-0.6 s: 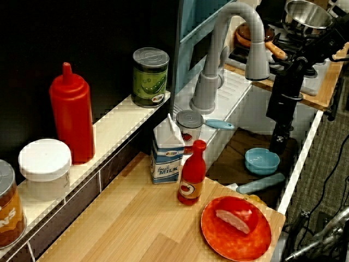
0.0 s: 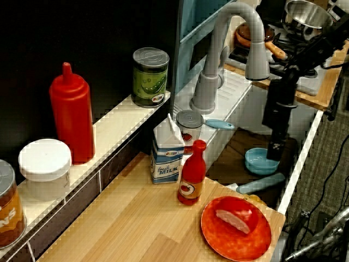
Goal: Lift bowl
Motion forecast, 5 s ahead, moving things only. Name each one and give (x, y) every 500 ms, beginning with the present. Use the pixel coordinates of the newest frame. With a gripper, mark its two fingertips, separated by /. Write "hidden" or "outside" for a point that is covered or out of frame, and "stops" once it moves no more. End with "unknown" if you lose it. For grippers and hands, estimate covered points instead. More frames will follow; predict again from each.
light blue bowl: (262, 162) (262, 162) (262, 162) (261, 162) (260, 162) (260, 161) (260, 161) (257, 162) (260, 158) (271, 147) (283, 136)
black robot gripper: (272, 160)/(278, 150) (267, 166)/(273, 155) (261, 171)/(268, 160) (257, 174)/(264, 163) (253, 176)/(260, 164) (254, 178)/(261, 166) (255, 180)/(261, 168) (256, 179)/(259, 171) (261, 175)/(262, 168) (272, 163)/(273, 157) (282, 152)/(284, 146)

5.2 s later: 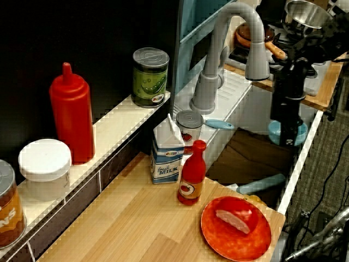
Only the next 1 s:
light blue bowl: (287, 132) (303, 102) (319, 71)
black robot gripper: (287, 147)/(288, 142) (302, 116)/(303, 111) (317, 84)/(317, 80)

